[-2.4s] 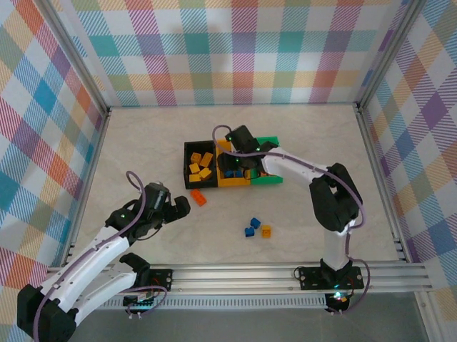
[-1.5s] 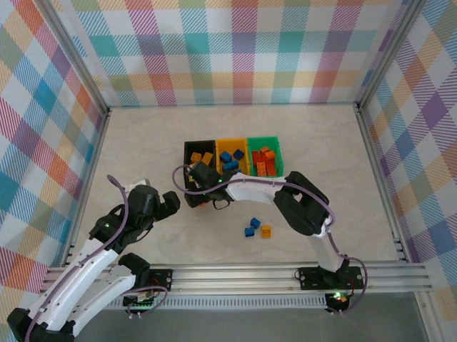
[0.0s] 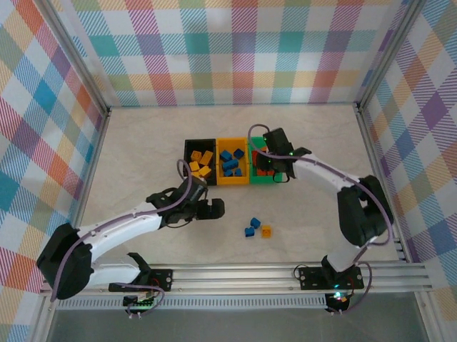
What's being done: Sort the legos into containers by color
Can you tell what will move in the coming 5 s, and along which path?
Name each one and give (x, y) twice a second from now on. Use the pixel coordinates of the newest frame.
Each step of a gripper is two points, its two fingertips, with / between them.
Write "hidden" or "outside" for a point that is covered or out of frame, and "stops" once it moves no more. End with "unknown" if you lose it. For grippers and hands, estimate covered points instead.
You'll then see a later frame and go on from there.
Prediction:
small blue lego brick: (249, 232) (249, 232) hidden hidden hidden (239, 154) stops
robot's left gripper: (196, 210)/(220, 208) (227, 219)/(247, 227) (244, 227)/(256, 236) (244, 228)/(248, 231) (222, 187)/(226, 188) (229, 153)/(236, 154) (224, 163)/(246, 166) (244, 219)/(261, 228) (250, 219)/(262, 225) (249, 218)/(256, 221) (231, 162)/(238, 162)
robot's right gripper: (260, 161)/(267, 161) (255, 158)/(271, 159) (260, 163)/(276, 163) (261, 162)/(277, 163) (264, 169)/(280, 170) (266, 175)/(283, 176) (266, 175)/(283, 176) (267, 179)/(283, 180) stops

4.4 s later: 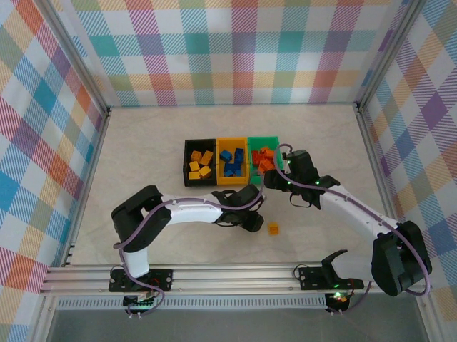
small yellow lego brick: (273, 229) (273, 229) (273, 229) (273, 229) (273, 229) hidden hidden (241, 199) (213, 163) hidden hidden
robot's left gripper: (251, 219)/(258, 223) (234, 174)/(241, 176) (226, 159)/(237, 159) (227, 171)/(246, 174) (254, 221)/(270, 233) (267, 225)/(279, 235) (268, 226)/(274, 231) (233, 200)/(240, 203) (196, 174)/(204, 173) (191, 160)/(210, 155) (172, 156)/(196, 149)
robot's right gripper: (267, 178)/(284, 179) (268, 179)/(284, 181) (268, 179)/(285, 180) (270, 178)/(287, 180) (276, 176)/(293, 179) (277, 176)/(294, 179) (277, 176)/(294, 179) (265, 183)/(280, 184) (244, 212)/(257, 208) (247, 216)/(260, 211) (250, 200)/(271, 195)

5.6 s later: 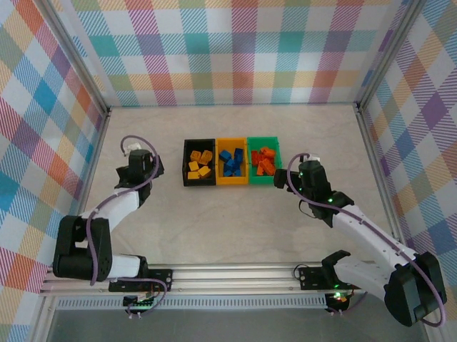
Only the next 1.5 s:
robot's left gripper: (128, 168)/(153, 160) (141, 177)/(165, 173) (142, 172)/(165, 169) (142, 172)/(165, 169)
robot's right gripper: (279, 173)/(304, 177) (294, 163)/(320, 166) (306, 169)/(330, 171) (303, 165)/(327, 166)

